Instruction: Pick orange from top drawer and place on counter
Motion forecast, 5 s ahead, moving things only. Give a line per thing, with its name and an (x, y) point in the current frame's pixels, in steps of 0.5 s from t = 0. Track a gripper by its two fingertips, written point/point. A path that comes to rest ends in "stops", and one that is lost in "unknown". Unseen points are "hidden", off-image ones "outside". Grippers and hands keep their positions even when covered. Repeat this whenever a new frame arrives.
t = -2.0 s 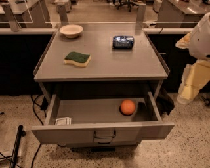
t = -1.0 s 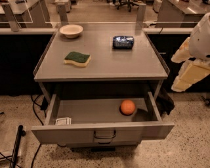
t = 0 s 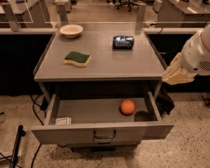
robot gripper: (163, 81)/(163, 77) (153, 90)/(152, 86) (142, 99)/(141, 95) (134, 105)/(134, 101) (134, 105)/(134, 102) (134, 106)/(134, 103) (132, 107)/(132, 103) (129, 109)/(130, 102) (128, 114)/(130, 98) (125, 115)/(129, 97) (123, 117)/(129, 95)

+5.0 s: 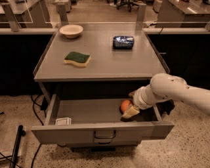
orange: (128, 107) (128, 107) (128, 107) (128, 107) (128, 106) (129, 104) (128, 100) (127, 93) (126, 81) (123, 69) (119, 60)
robot gripper: (123, 117)/(129, 95) (124, 119)/(130, 96) (125, 117)/(129, 98) (125, 115)/(129, 100) (126, 115)/(129, 98) (127, 113)/(130, 96) (127, 111)/(128, 92) (126, 104)/(127, 84) (125, 92)/(127, 72) (121, 79)/(124, 60) (116, 70)/(120, 52)

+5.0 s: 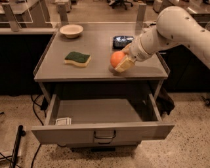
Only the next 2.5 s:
orange: (119, 60) (116, 58) (114, 58) stops
robot gripper: (116, 70)/(120, 52) (113, 68)/(117, 51) (111, 68)/(115, 52) stops

